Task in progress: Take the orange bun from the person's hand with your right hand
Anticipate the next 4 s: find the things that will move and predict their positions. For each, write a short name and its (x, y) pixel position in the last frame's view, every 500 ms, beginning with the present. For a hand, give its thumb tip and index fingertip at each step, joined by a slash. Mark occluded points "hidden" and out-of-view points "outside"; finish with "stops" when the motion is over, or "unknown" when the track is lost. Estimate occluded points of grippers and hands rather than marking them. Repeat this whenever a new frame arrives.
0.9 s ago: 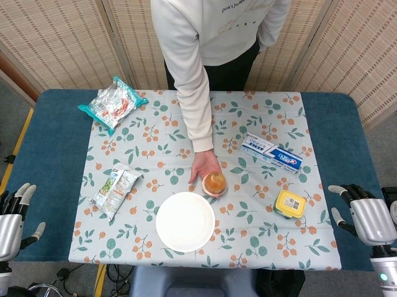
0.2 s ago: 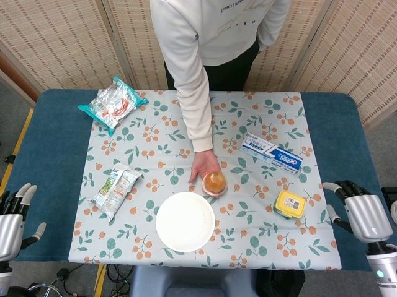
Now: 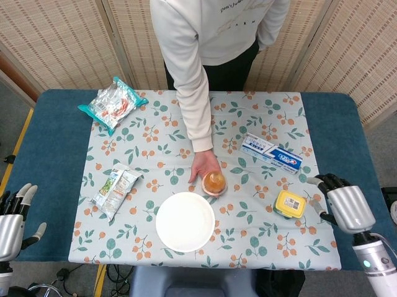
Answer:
orange bun: (215, 183) (213, 183) (212, 183) (212, 183) (213, 179) (233, 166) (246, 171) stops
left robot hand: (45, 223)/(36, 186) (42, 225)/(33, 188) (38, 226)/(28, 189) (36, 229)/(25, 191) (35, 228)/(25, 191) (38, 228)/(28, 191) (37, 229)/(27, 192) (38, 227)/(28, 191) (43, 224)/(34, 187)
right robot hand: (312, 200)/(307, 180) (259, 194)/(243, 165) (225, 191)/(207, 165) (215, 193)/(200, 171) (213, 188)/(202, 169) (234, 174)/(227, 154) (244, 177)/(238, 160) (252, 174)/(241, 147) (301, 176)/(295, 145)

